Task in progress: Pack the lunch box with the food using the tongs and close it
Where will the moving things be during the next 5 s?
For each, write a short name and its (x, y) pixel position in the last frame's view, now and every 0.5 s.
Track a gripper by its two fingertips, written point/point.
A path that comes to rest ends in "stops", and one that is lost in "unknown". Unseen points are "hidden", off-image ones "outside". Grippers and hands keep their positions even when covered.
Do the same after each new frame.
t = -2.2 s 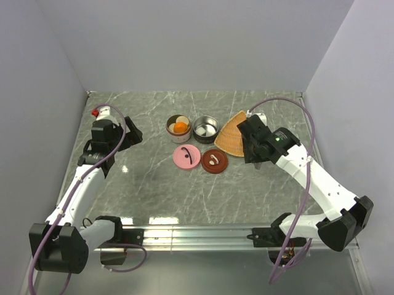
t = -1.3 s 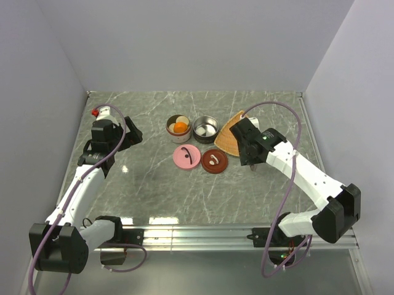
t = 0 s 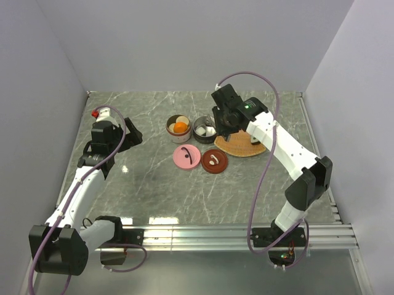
metal tongs: (219, 127) (216, 129) (221, 127) (253, 135) (254, 141) (252, 143) (251, 143) (249, 143) (241, 127) (223, 125) (217, 124)
black and white sushi piece: (255, 140) (255, 140) (255, 140) hidden hidden hidden hidden hidden hidden hidden (205, 122)
robot's right gripper: (219, 133)/(225, 132) (216, 134)/(224, 132) (221, 130)/(229, 129) (252, 147)/(261, 145) (254, 149)/(263, 148) (253, 151)/(262, 149) (252, 151)/(260, 149) (253, 150)/(258, 149) (246, 132)/(252, 130) (227, 128)/(232, 127) (214, 128)/(219, 126)

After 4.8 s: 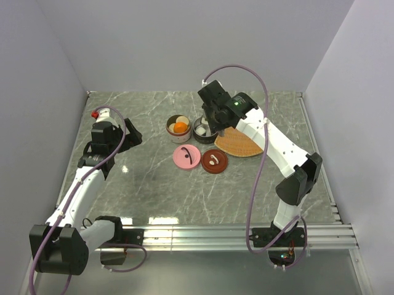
metal tongs: (213, 125) (227, 121) (241, 118) (256, 115) (273, 124) (277, 138) (279, 143) (280, 138) (281, 133) stops
robot's left gripper: (121, 142)/(141, 134) (121, 142)/(140, 134) (121, 142)/(140, 134) (121, 142)/(140, 134) (121, 142)/(140, 134) (121, 142)/(140, 135) (120, 142)/(139, 135) (118, 144)/(137, 135) (116, 144)/(136, 135) (116, 143)/(135, 135) (142, 145)/(162, 143)
robot's right gripper: (215, 127)/(220, 125) (213, 129)/(220, 127) (217, 128)/(225, 125) (254, 122)/(262, 121) (273, 133)/(281, 133) (275, 149)/(283, 149) (279, 156)/(287, 156) (278, 148)/(286, 148) (276, 142)/(285, 142) (272, 141)/(290, 142) (271, 122)/(290, 126)

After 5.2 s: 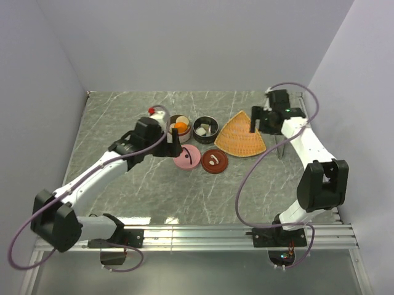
pink round lid: (187, 157) (187, 157) (187, 157) (186, 157) (186, 156) (188, 159) (202, 138) (210, 120) (204, 123) stops
robot's left gripper: (163, 149)/(182, 150) (180, 159)/(196, 160) (183, 157)/(196, 156) (185, 156)/(194, 155) (188, 157)/(190, 157) (186, 160)/(188, 160) (197, 140)/(198, 140) (207, 126)/(209, 126) (203, 122)/(204, 122) stops
robot's right gripper: (251, 131)/(269, 133) (233, 132)/(251, 132) (234, 129)/(252, 128) (234, 129)/(252, 127) (231, 131)/(248, 129) (228, 134)/(244, 130) (228, 133)/(245, 130) (231, 126)/(249, 123) stops

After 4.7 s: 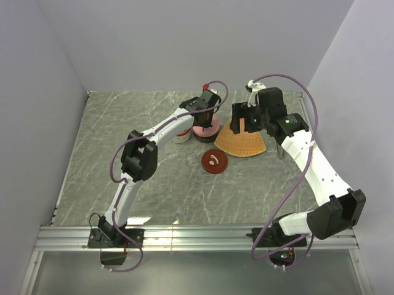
reddish-brown round lid: (214, 161) (214, 161) (214, 161) (214, 161) (214, 161) (214, 161) (214, 161) (214, 161) (213, 162) (204, 149) (185, 129)
robot's left gripper: (204, 125)/(205, 125) (205, 124)/(206, 125) (205, 125)/(209, 126) (202, 123)/(212, 126) (200, 113)/(211, 114) (153, 106)/(165, 102) (130, 131)/(149, 123) (124, 136)/(145, 128) (121, 136)/(141, 127) (120, 136)/(141, 128) (125, 137)/(145, 131)
robot's right gripper: (230, 126)/(248, 123) (229, 127)/(247, 124) (229, 127)/(247, 124) (229, 128)/(246, 125) (229, 128)/(246, 125) (228, 134)/(246, 131) (218, 157)/(231, 152) (211, 164)/(220, 161) (213, 158)/(213, 158) (209, 154)/(210, 154) (180, 113)/(180, 113)

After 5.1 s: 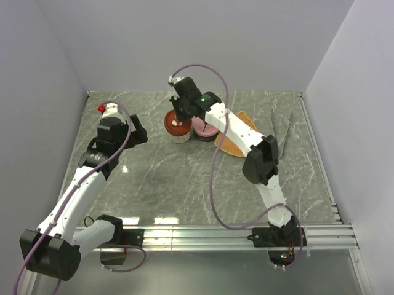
robot's left gripper: (125, 137)/(145, 131) (124, 136)/(145, 130) (124, 138)/(145, 132) (124, 138)/(145, 132) (125, 138)/(145, 132) (126, 139)/(146, 133) (126, 140)/(147, 134) (127, 140)/(147, 135) (129, 141)/(149, 136) stops
robot's right gripper: (178, 118)/(178, 118) (182, 124)/(182, 124) (177, 121)/(177, 121) (176, 117)/(176, 117) (175, 117)/(176, 117) (175, 116)/(179, 116) (173, 114)/(176, 114) (172, 114)/(174, 114) (171, 113)/(173, 113) (166, 109)/(169, 109) (162, 93)/(166, 93)

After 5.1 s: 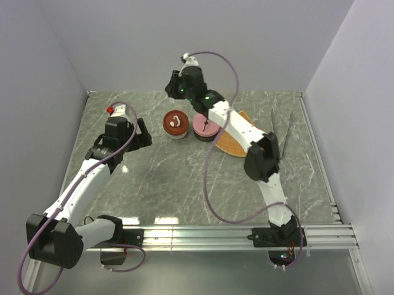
reddish-brown round lid: (175, 122) (175, 122) (175, 122) (176, 123) (177, 124) (177, 123) (175, 122) (175, 118) (175, 116) stops
robot's left gripper: (131, 142)/(151, 137) (143, 118)/(160, 114) (169, 117)/(183, 116) (171, 124)/(182, 122) (174, 126)/(184, 124) (174, 126)/(182, 124) (174, 124)/(175, 124) (175, 119)/(176, 119) (175, 117)/(176, 117) (175, 116)/(176, 115) (175, 113)/(176, 113)
robot's right gripper: (167, 88)/(171, 89) (192, 104)/(195, 104) (214, 114)/(217, 115) (232, 117)/(236, 117) (227, 119)/(231, 119) stops

